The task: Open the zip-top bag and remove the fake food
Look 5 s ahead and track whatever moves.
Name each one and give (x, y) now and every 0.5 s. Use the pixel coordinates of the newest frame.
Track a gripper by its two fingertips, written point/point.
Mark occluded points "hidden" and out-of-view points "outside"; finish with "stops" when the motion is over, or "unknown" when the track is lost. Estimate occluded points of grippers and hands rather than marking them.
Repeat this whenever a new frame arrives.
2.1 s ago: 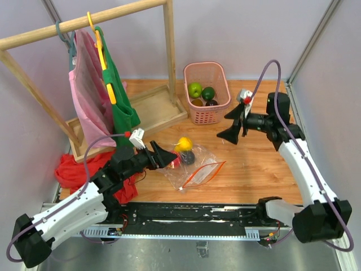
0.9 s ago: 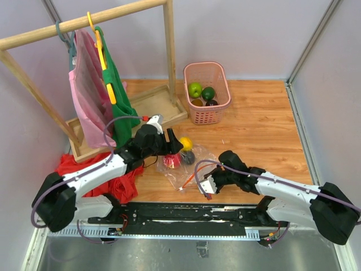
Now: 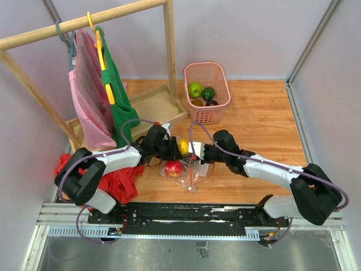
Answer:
red fake apple: (174, 169) (174, 170) (174, 172) (174, 173) (175, 174) (176, 175) (178, 177) stops
robot's left gripper: (177, 157)/(182, 157) (178, 159)/(182, 159) (180, 161)/(182, 161) (182, 162)/(183, 162) (183, 163)/(183, 163) (182, 163)/(183, 163) (180, 166)/(181, 165) (181, 165)/(182, 165) (175, 163)/(184, 161) (177, 162)/(190, 160) (182, 166)/(185, 166)
robot's right gripper: (195, 155)/(195, 152) (195, 160)/(195, 157) (199, 161)/(200, 158) (196, 167)/(198, 160) (192, 170)/(196, 160) (193, 168)/(197, 160) (200, 162)/(203, 155) (201, 164)/(204, 157) (203, 164)/(205, 160) (201, 163)/(204, 159) (200, 162)/(203, 158)

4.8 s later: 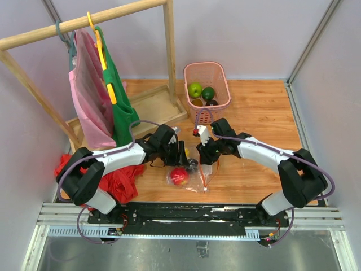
dark purple fake plum: (192, 165) (191, 165) (193, 165) (193, 164) (194, 164) (194, 164) (194, 164) (194, 164) (193, 163) (197, 163) (205, 164)
robot's left gripper: (181, 165)/(189, 165) (183, 168)/(184, 168) (186, 167)/(186, 167) (187, 168)/(187, 168) (182, 168)/(183, 168) (180, 168)/(181, 168) (182, 168)/(182, 168) (184, 168)/(184, 168) (186, 167)/(187, 167) (186, 167)/(186, 167) (183, 167)/(184, 167)
robot's right gripper: (200, 162)/(203, 158) (197, 163)/(201, 157) (193, 167)/(198, 159) (191, 169)/(196, 160) (197, 167)/(200, 158) (201, 165)/(202, 162) (201, 167)/(204, 160) (193, 171)/(196, 160) (188, 173)/(189, 162) (193, 170)/(194, 159) (199, 170)/(199, 159)

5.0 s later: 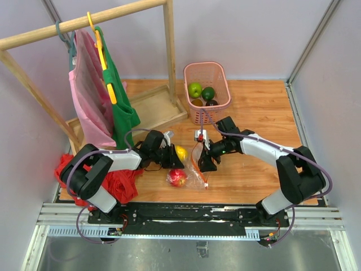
dark purple fake plum: (205, 164) (215, 158) (220, 143) (219, 122) (216, 108) (213, 95) (211, 85) (209, 88) (206, 95) (204, 98) (204, 99)
robot's left gripper: (183, 167)/(183, 167) (177, 165)/(182, 164) (168, 155)/(180, 155) (161, 153)/(176, 155) (158, 151)/(173, 156) (159, 151)/(173, 155) (159, 153)/(172, 154) (158, 154)/(170, 151) (159, 157)/(169, 152) (161, 159)/(170, 153) (165, 159)/(173, 156)
robot's right gripper: (200, 170)/(200, 159) (208, 166)/(208, 156) (213, 151)/(214, 140) (211, 127)/(214, 115) (208, 111)/(214, 100) (205, 97)/(211, 86) (204, 87)/(210, 76) (205, 85)/(212, 75) (203, 86)/(215, 72) (211, 111)/(218, 90) (219, 161)/(216, 137)

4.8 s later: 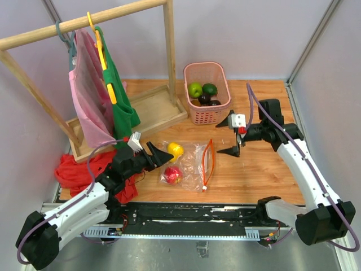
red fake apple: (173, 175) (173, 175) (173, 175) (173, 176) (173, 176) (173, 176) (174, 177) (174, 178) (177, 177) (181, 176) (182, 174)
robot's left gripper: (165, 159)/(173, 155) (167, 156)/(176, 159) (168, 155)/(179, 162) (167, 157)/(177, 165) (166, 157)/(177, 163) (166, 163)/(177, 165) (166, 170)/(176, 170) (164, 173)/(172, 173) (166, 177)/(168, 177) (168, 177)/(169, 177) (177, 176)/(177, 176)
robot's right gripper: (217, 151)/(216, 127) (224, 172)/(219, 149) (228, 174)/(222, 152) (230, 176)/(223, 154) (230, 179)/(223, 158) (226, 174)/(221, 157) (209, 175)/(208, 172) (203, 174)/(202, 171) (199, 178)/(197, 174) (199, 179)/(195, 171) (193, 183)/(184, 165)

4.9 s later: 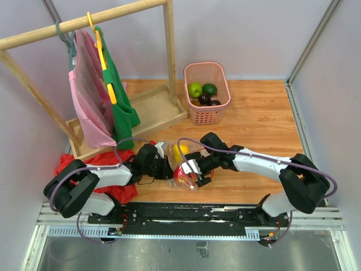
clear zip-top bag with orange zipper: (190, 166) (190, 165) (190, 165) (190, 163) (192, 162) (193, 161) (195, 162) (198, 162) (201, 161) (203, 161) (204, 161)
yellow fake pear: (180, 152) (181, 150) (181, 149) (180, 149) (181, 149) (183, 149) (185, 151) (187, 152) (190, 152) (192, 151) (194, 152)
red fake apple: (182, 174) (184, 174) (185, 173) (188, 171) (196, 167) (202, 164) (206, 165) (210, 165) (212, 164) stops
robot's left gripper: (176, 176)/(176, 176) (181, 174)/(181, 174) (182, 173)/(182, 173) (181, 172)/(181, 172) (175, 171)/(175, 171) (170, 170)/(170, 170) (168, 171)/(173, 171) (173, 166)/(182, 171) (184, 163)/(193, 177) (189, 161)/(197, 174) (193, 172)/(193, 172)
robot's right gripper: (194, 183)/(186, 165) (190, 182)/(183, 162) (189, 181)/(183, 163) (189, 179)/(183, 162) (196, 174)/(191, 157) (202, 174)/(197, 156) (204, 173)/(201, 155) (207, 174)/(206, 158) (207, 175)/(208, 160) (206, 176)/(209, 161) (208, 171)/(212, 156)

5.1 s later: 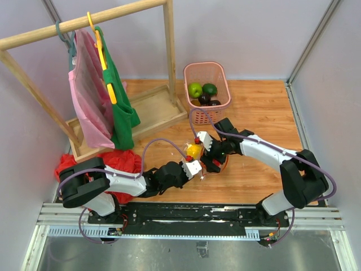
red fake apple: (213, 162) (214, 163) (213, 161) (214, 163) (214, 163) (214, 160) (215, 135) (215, 105) (215, 85) (212, 99) (207, 100)
robot's left gripper: (193, 173)/(193, 173) (194, 176)/(194, 176) (194, 177)/(194, 177) (193, 178)/(193, 178) (192, 178)/(192, 178) (191, 178)/(191, 178) (188, 172)/(195, 181) (180, 165)/(195, 175) (174, 162)/(190, 164) (173, 159)/(187, 156) (178, 159)/(188, 157)
robot's right gripper: (208, 170)/(213, 156) (209, 171)/(215, 155) (207, 170)/(213, 155) (207, 171)/(212, 157) (210, 172)/(213, 159) (214, 169)/(214, 155) (214, 150)/(215, 136) (206, 98)/(214, 89) (207, 87)/(219, 80) (207, 91)/(219, 81) (219, 124)/(225, 106)

